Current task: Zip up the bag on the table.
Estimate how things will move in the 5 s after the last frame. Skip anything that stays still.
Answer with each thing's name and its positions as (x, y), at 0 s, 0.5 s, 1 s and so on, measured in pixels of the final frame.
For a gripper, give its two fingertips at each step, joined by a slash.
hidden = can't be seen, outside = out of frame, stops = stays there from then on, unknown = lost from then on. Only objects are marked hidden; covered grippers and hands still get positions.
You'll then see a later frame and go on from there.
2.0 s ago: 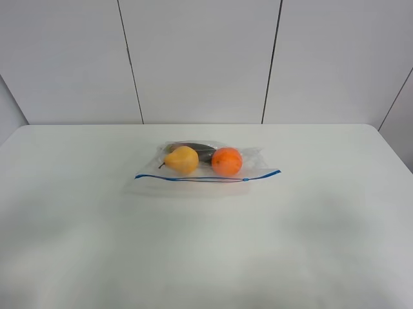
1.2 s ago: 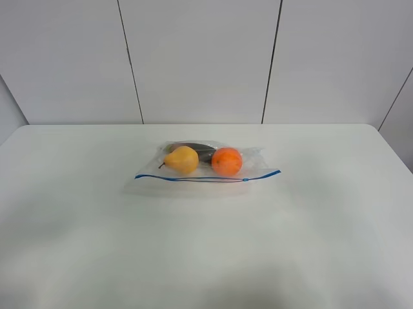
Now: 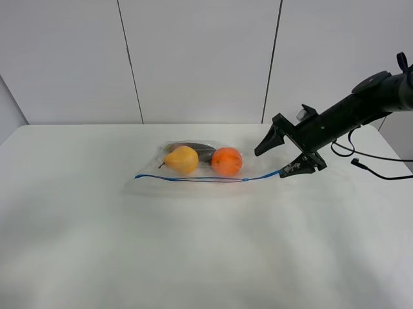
clear zip bag with blue zipper and fruit inside: (208, 163) (208, 163) (208, 163) (206, 162) (203, 161) (198, 159) (191, 156) stops
left gripper: outside outside outside outside outside outside outside outside (26, 78)/(66, 110) (93, 94)/(121, 126) (192, 144)/(209, 170)
right gripper: (256, 154)/(281, 176) (259, 167)/(270, 179) (263, 173)/(270, 180) (261, 171)/(266, 176) (259, 168)/(262, 172) (251, 164)/(253, 168) (238, 159)/(240, 163) (234, 157)/(236, 161) stops

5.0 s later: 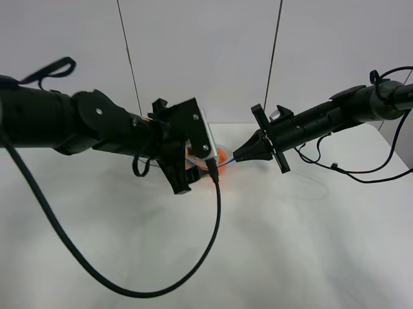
left gripper: (192, 144)/(209, 170) (202, 156)/(215, 179) (208, 163)/(217, 181) (212, 165)/(216, 177) (212, 167)/(216, 174) (213, 168)/(215, 171) (212, 167)/(213, 169) (187, 151)/(188, 153) (156, 139)/(157, 141) (139, 135)/(140, 137) (127, 133)/(131, 139)

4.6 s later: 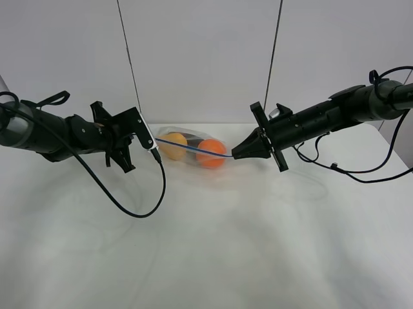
left gripper: (135, 135)/(136, 136) (124, 132)/(129, 140) (113, 129)/(122, 143) (105, 136)/(106, 150) (101, 154)/(77, 164) (91, 172)/(51, 178) (67, 186)/(22, 190) (45, 191)/(0, 195) outside outside outside
right gripper: (232, 154)/(234, 158) (232, 156)/(234, 159) (233, 157)/(235, 160) (234, 157)/(236, 161) (234, 157)/(236, 161) (234, 157)/(236, 161) (234, 157)/(236, 161) (234, 157)/(236, 161) (233, 156)/(237, 162) (231, 154)/(240, 166) (257, 148)/(285, 158)

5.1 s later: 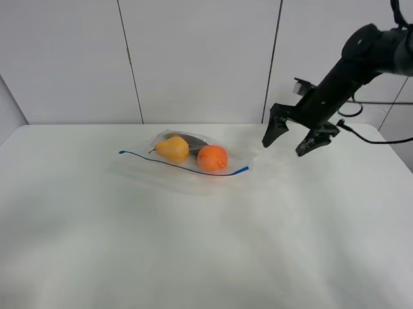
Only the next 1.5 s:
right gripper: (265, 146)/(298, 155) (299, 138)/(338, 137) (329, 167)/(378, 163) (371, 243)/(407, 250)

